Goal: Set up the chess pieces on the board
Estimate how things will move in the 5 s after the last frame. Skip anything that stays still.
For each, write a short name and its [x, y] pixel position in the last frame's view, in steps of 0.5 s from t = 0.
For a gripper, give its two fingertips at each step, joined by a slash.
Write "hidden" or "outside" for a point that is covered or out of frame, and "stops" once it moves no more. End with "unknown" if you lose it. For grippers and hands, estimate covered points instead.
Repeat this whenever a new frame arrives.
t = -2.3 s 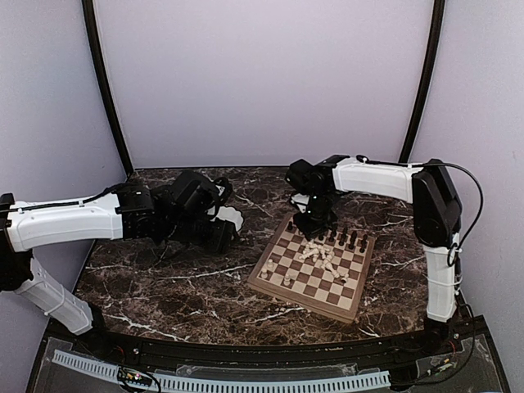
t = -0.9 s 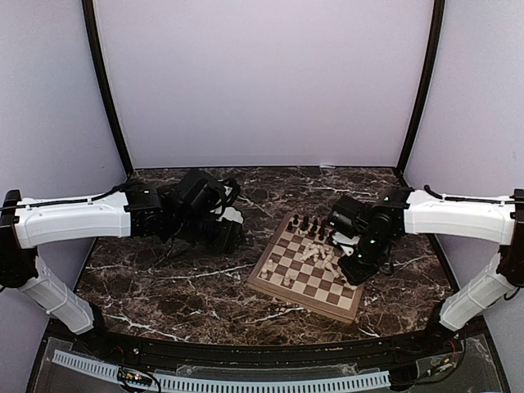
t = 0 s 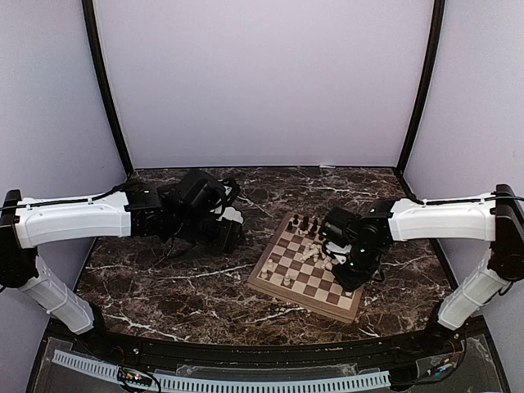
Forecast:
white pawn: hidden hidden [345, 278] [345, 278] hidden hidden hidden hidden [312, 226] hidden [299, 223]
robot's left gripper: [224, 231]/[244, 238] [224, 231]/[244, 239] [225, 232]/[245, 239] [226, 230]/[246, 237] [225, 230]/[245, 237] [225, 230]/[245, 237] [226, 231]/[246, 238] [267, 207]/[284, 214] [296, 227]/[305, 227] [296, 231]/[305, 228] [289, 228]/[296, 221]
robot's right gripper: [345, 288]/[348, 286] [343, 288]/[349, 284] [333, 262]/[342, 258] [341, 276]/[351, 272] [340, 278]/[349, 274] [345, 280]/[354, 277] [349, 279]/[353, 278] [331, 239]/[335, 237] [306, 231]/[309, 228] [303, 232]/[306, 228] [299, 230]/[302, 227]

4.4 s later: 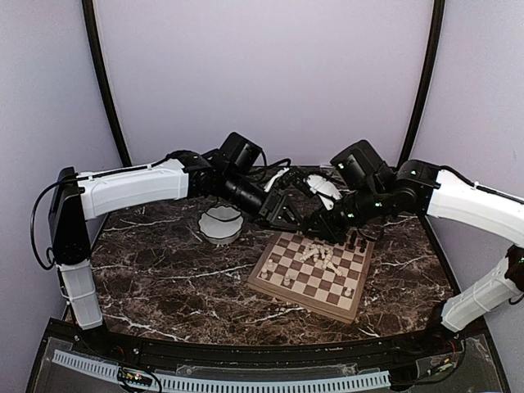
white pawn: hidden [300, 223] [298, 224] [297, 226] hidden hidden [284, 251] [279, 264] [281, 268] stops
robot's left gripper: [297, 231]/[305, 228] [288, 229]/[295, 223] [292, 225]/[297, 219] [294, 227]/[298, 223] [296, 229]/[298, 225] [296, 225]/[298, 224] [282, 245]/[284, 247] [278, 259]/[280, 262] [283, 264]/[285, 266] stops
robot's right gripper: [303, 231]/[306, 228] [299, 230]/[302, 227] [297, 232]/[300, 229] [297, 232]/[300, 229] [297, 231]/[300, 228] [300, 229]/[310, 220] [337, 250]/[348, 244] [334, 254]/[346, 248] [333, 255]/[345, 249] [335, 259]/[346, 253] [333, 262]/[345, 255]

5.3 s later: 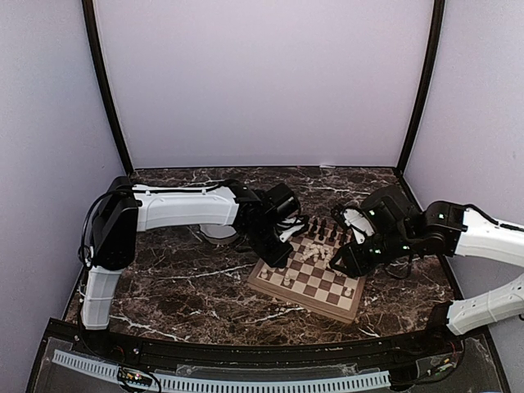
small white chess piece: hidden [301, 233] [301, 233] hidden hidden hidden hidden hidden hidden [294, 232] [299, 217]
robot's left gripper: [281, 263]/[285, 267] [281, 259]/[288, 265] [289, 222]/[299, 227] [298, 229]/[308, 234] [298, 225]/[309, 231] [298, 229]/[309, 235] [299, 232]/[309, 237] [300, 233]/[307, 236] [298, 236]/[301, 238] [290, 228]/[293, 230] [291, 221]/[294, 223]
robot's right gripper: [331, 264]/[343, 256] [330, 263]/[342, 255] [343, 250]/[355, 245] [350, 255]/[362, 250] [354, 256]/[366, 251] [355, 256]/[366, 252] [355, 256]/[367, 252] [356, 260]/[368, 256] [353, 259]/[365, 255] [332, 238]/[344, 235] [311, 202]/[320, 207]

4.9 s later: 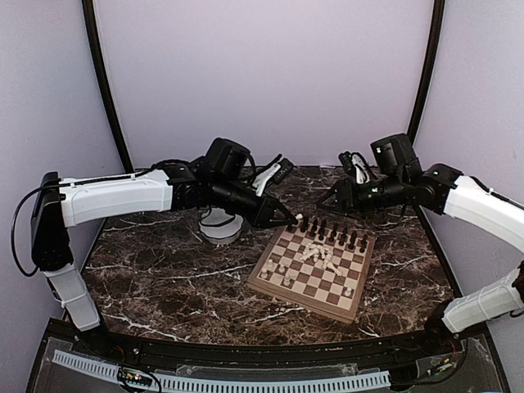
small white chess piece: [298, 217] [300, 217] [303, 218] [306, 218] [308, 219] hidden [316, 218] hidden hidden hidden hidden
robot's left gripper: [291, 219]/[293, 221] [294, 218]/[296, 220] [296, 217]/[299, 219] [299, 219]/[301, 221] [301, 220]/[303, 221] [304, 217]/[306, 219] [282, 210]/[293, 216] [262, 203]/[275, 207] stops
robot's right gripper: [317, 205]/[327, 209] [302, 210]/[309, 217] [303, 214]/[307, 220] [306, 212]/[309, 217] [306, 212]/[309, 217] [310, 213]/[312, 215] [330, 219]/[332, 220] [335, 274]/[337, 273] [338, 279]/[341, 277] [338, 285]/[341, 283] [336, 281]/[339, 280]

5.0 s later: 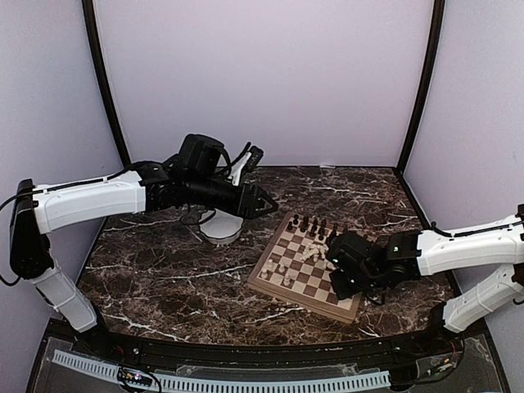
tall white chess piece: [333, 269] [333, 269] [333, 269] [333, 269] hidden hidden [329, 256] [309, 247] [296, 242] [296, 241] [298, 219]
robot's left gripper: [264, 204]/[277, 207] [264, 204]/[277, 207] [264, 204]/[277, 207] [265, 205]/[277, 208] [264, 207]/[277, 210] [264, 208]/[277, 211] [265, 209]/[277, 211] [277, 221]/[288, 221] [289, 238]/[295, 234] [293, 236]/[295, 234] [291, 199]/[292, 196]
robot's right gripper: [336, 281]/[339, 280] [336, 283]/[339, 281] [334, 283]/[338, 282] [330, 250]/[338, 248] [333, 269]/[340, 266] [332, 274]/[336, 272] [328, 256]/[331, 254] [305, 252]/[309, 250] [296, 250]/[299, 247] [296, 247]/[302, 242] [325, 190]/[335, 196]

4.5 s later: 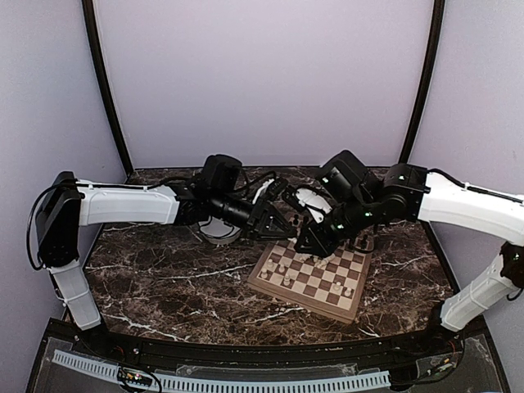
tall white chess piece: [296, 242] [298, 221] [300, 199] [302, 191] [303, 191] [303, 191] [307, 201] [311, 236] [314, 274] [312, 284] [311, 287]
robot's left gripper: [293, 236]/[295, 235] [291, 201]/[292, 198] [295, 189]/[296, 185] [296, 189]/[296, 185] [298, 189]/[298, 185] [297, 188]/[298, 185] [276, 194]/[284, 187] [252, 202]/[263, 199] [243, 205]/[254, 203] [241, 210]/[253, 208] [239, 213]/[251, 212]
robot's right gripper: [296, 248]/[301, 244] [328, 188]/[339, 194] [303, 199]/[311, 206] [305, 186]/[309, 192] [304, 186]/[308, 193] [304, 192]/[305, 194] [319, 195]/[322, 196] [309, 241]/[313, 240] [316, 274]/[320, 271] [315, 284]/[318, 281] [313, 288]/[317, 285]

